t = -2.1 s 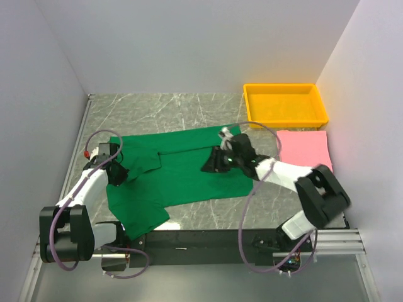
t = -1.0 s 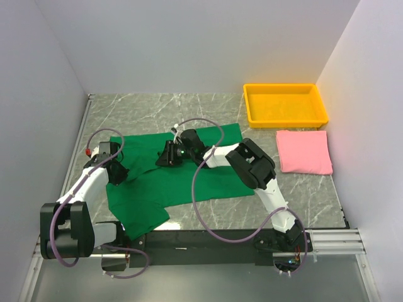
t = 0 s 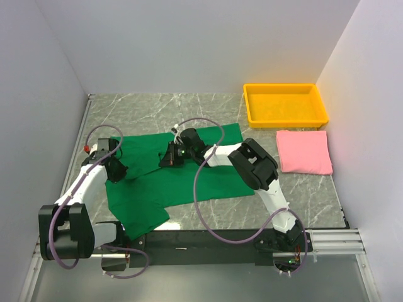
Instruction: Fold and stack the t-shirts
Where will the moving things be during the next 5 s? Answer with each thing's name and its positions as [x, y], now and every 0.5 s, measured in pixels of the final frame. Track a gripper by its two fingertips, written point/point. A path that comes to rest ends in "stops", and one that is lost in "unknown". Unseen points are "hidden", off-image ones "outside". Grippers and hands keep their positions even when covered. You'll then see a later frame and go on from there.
green t-shirt: [174, 174] [174, 174] [174, 174] [174, 174] [174, 174] [174, 174] [174, 174] [172, 173] [171, 172] [172, 171] [173, 164]
robot's left gripper: [123, 176]/[123, 176] [122, 177]/[122, 177] [119, 179]/[123, 174] [117, 145]/[118, 144] [108, 148]/[108, 148] [104, 146]/[107, 141] [118, 143]/[120, 142] [113, 142]/[115, 140] [108, 137]/[117, 128] [138, 142]/[149, 137] [146, 143]/[155, 139]
robot's right gripper: [159, 165]/[159, 165] [162, 167]/[162, 167] [168, 159]/[174, 160] [217, 133]/[222, 134] [224, 137]/[229, 140] [233, 136]/[237, 139] [230, 123]/[234, 125] [230, 125]/[235, 128] [231, 125]/[236, 127] [222, 137]/[228, 138] [223, 135]/[229, 136]

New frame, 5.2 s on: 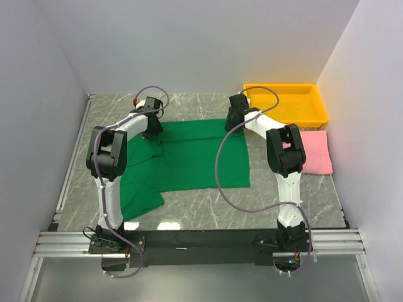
robot's left gripper: [149, 137]/[158, 133] [137, 138]/[149, 131] [105, 181]/[115, 170] [108, 182]/[115, 174] [107, 184]/[113, 178] [110, 180]/[110, 180] [110, 179]/[110, 179] [109, 179]/[109, 179] stops
robot's right gripper: [227, 128]/[232, 130] [229, 129]/[239, 131] [229, 156]/[242, 157] [232, 168]/[245, 169] [234, 170]/[246, 171] [244, 174]/[256, 176] [246, 182]/[254, 184] [243, 184]/[251, 186] [242, 184]/[249, 185] [244, 185]/[244, 185] [251, 183]/[251, 183]

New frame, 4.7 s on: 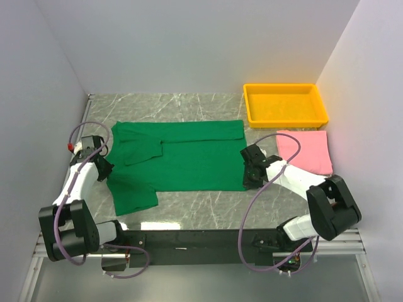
green t-shirt: [173, 160] [174, 159] [174, 154] [174, 149] [175, 149] [175, 148] [175, 148] [175, 148] [175, 148] [176, 147] [178, 145]
robot's left gripper: [107, 175]/[107, 175] [109, 173]/[109, 173] [110, 161]/[110, 161] [113, 156]/[113, 156] [113, 154]/[113, 154] [113, 152]/[113, 152] [113, 152]/[114, 151] [99, 156]/[113, 140] [128, 181]/[139, 174] [139, 179]/[140, 178] [137, 149]/[137, 149]
robot's right gripper: [248, 187]/[248, 187] [249, 173]/[249, 173] [250, 158]/[250, 158] [247, 149]/[247, 149] [246, 150]/[246, 150] [246, 150]/[246, 150] [245, 149]/[247, 150] [244, 142]/[256, 145] [238, 163]/[250, 165] [238, 172]/[250, 173] [238, 171]/[250, 172]

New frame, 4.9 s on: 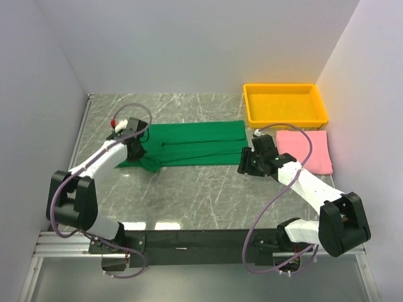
green t-shirt: [178, 145] [179, 144] [179, 144] [179, 144] [179, 144] [179, 144] [179, 144] [179, 144] [178, 151] [178, 156] [178, 156]
robot's left gripper: [137, 158]/[137, 158] [139, 131]/[139, 131] [135, 134]/[144, 130] [121, 136]/[128, 131] [121, 161]/[125, 159] [117, 163]/[121, 161] [116, 163]/[121, 160] [115, 163]/[119, 160] [114, 164]/[118, 162] [106, 174]/[116, 165] [138, 160]/[148, 148]
robot's right gripper: [238, 170]/[250, 172] [238, 171]/[250, 172] [235, 172]/[247, 173] [213, 160]/[218, 160] [192, 156]/[195, 156] [196, 143]/[200, 143] [215, 141]/[221, 142] [231, 151]/[238, 152] [235, 162]/[241, 164] [238, 175]/[248, 178] [233, 171]/[244, 172]

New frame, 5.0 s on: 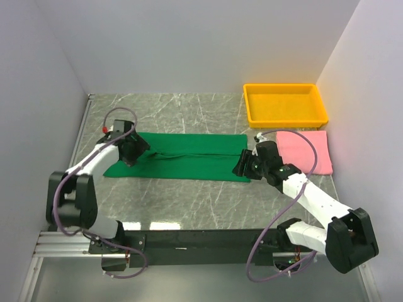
robot's left gripper: [138, 160]/[148, 148] [151, 146]/[154, 143] [154, 142]/[154, 142] [158, 133]/[158, 133] [150, 138]/[158, 134] [150, 142]/[157, 139] [152, 143]/[158, 141] [155, 142]/[155, 142] [155, 136]/[155, 136] [158, 133]/[158, 133] [157, 131]/[166, 129]
robot's right gripper: [233, 171]/[244, 173] [234, 173]/[245, 174] [234, 173]/[244, 174] [228, 172]/[239, 173] [222, 177]/[233, 176] stops

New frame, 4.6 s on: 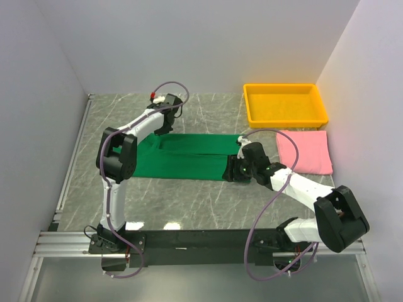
robot's left gripper: [160, 133]/[160, 133] [155, 131]/[165, 128] [135, 127]/[141, 124] [139, 128]/[143, 127] [141, 128]/[141, 128] [136, 126]/[136, 126] [137, 127]/[142, 125] [139, 129]/[143, 128] [141, 128]/[141, 128] [136, 122]/[136, 122] [134, 123]/[134, 123]

